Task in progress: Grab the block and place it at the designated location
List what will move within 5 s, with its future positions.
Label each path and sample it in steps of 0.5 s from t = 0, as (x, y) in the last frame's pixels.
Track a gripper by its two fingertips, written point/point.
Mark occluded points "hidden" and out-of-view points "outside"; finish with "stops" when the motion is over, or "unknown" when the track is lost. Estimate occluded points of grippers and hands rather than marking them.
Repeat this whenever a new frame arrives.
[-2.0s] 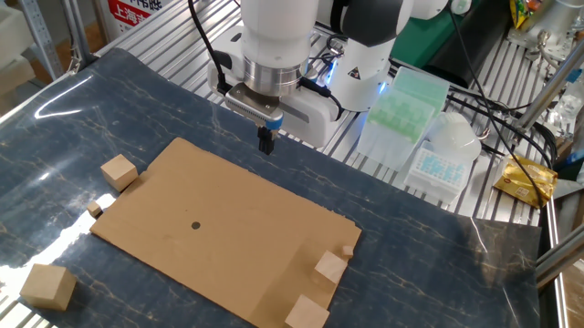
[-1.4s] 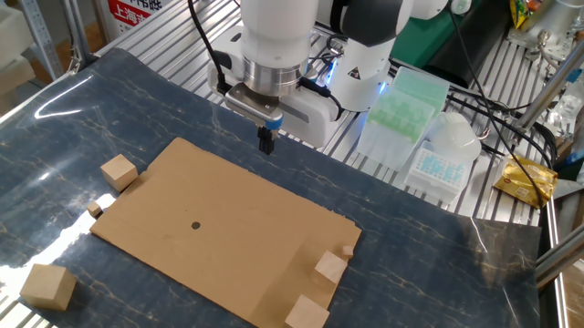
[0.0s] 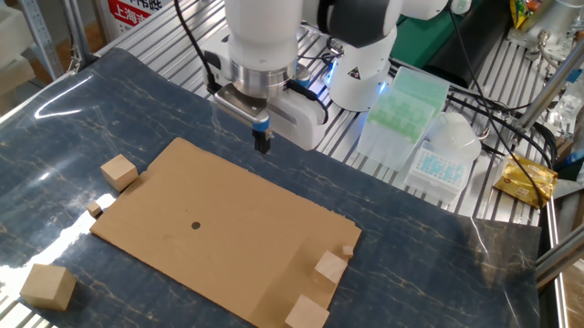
gripper: (261, 149)/(261, 149) (258, 154)/(258, 154) (256, 157)/(256, 157) (252, 166)/(252, 166) (250, 169)/(250, 169) (249, 169)/(249, 169) (250, 169)/(250, 169) (250, 168)/(250, 168) (244, 170)/(244, 170) (231, 170)/(231, 170) (208, 165)/(208, 165)

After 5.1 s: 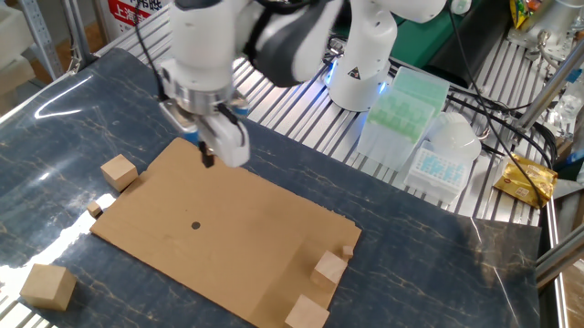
gripper: (204, 164)/(204, 164) (180, 158)/(180, 158) (175, 158)/(175, 158) (174, 158)/(174, 158) (175, 158)/(175, 158) (168, 155)/(168, 155) (150, 152)/(150, 152) (134, 150)/(134, 150) (125, 149)/(125, 149) (119, 149)/(119, 149) (118, 151)/(118, 151)

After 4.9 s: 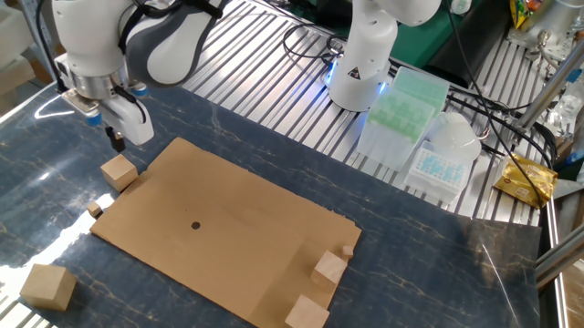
gripper: (120, 149)/(120, 149) (118, 151)/(118, 151) (118, 151)/(118, 151) (118, 151)/(118, 151) (103, 141)/(131, 161) (106, 145)/(132, 165) (107, 148)/(133, 167) (107, 154)/(132, 174) stops

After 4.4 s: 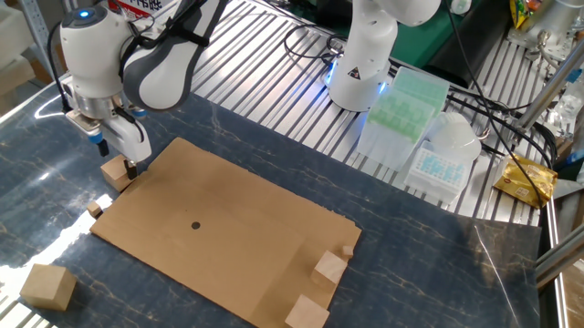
wooden cube block: (120, 173) (118, 173) (117, 172) (116, 171) (116, 168) (119, 166) (134, 170) (154, 173) (170, 177) (179, 181) (180, 181)
gripper: (107, 158)/(132, 178) (107, 158)/(132, 178) (107, 158)/(132, 178) (110, 161)/(128, 175) (110, 157)/(123, 168) (113, 155)/(125, 167) (127, 159)/(138, 172) (149, 161)/(159, 176) (165, 163)/(174, 179) (178, 169)/(185, 185) (178, 169)/(185, 185)

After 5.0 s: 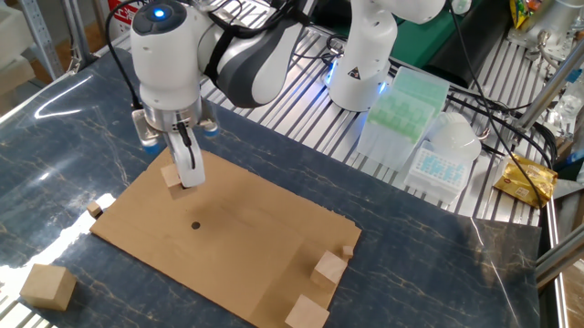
wooden cube block: (180, 181) (184, 185) (188, 189) (192, 193) (191, 203) (188, 208) stops
gripper: (178, 169)/(185, 185) (176, 170)/(187, 185) (177, 171)/(189, 185) (189, 178)/(199, 194) (189, 190)/(199, 206) (186, 197)/(196, 213) stops

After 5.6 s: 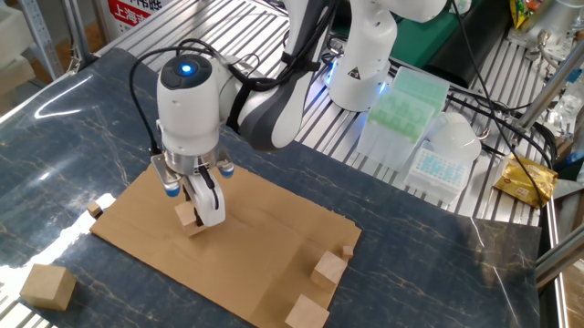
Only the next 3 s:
gripper: (191, 207)/(199, 223) (191, 208)/(199, 224) (192, 208)/(200, 224) (192, 208)/(200, 224) (189, 200)/(204, 231) (189, 191)/(206, 223) (190, 168)/(212, 197)

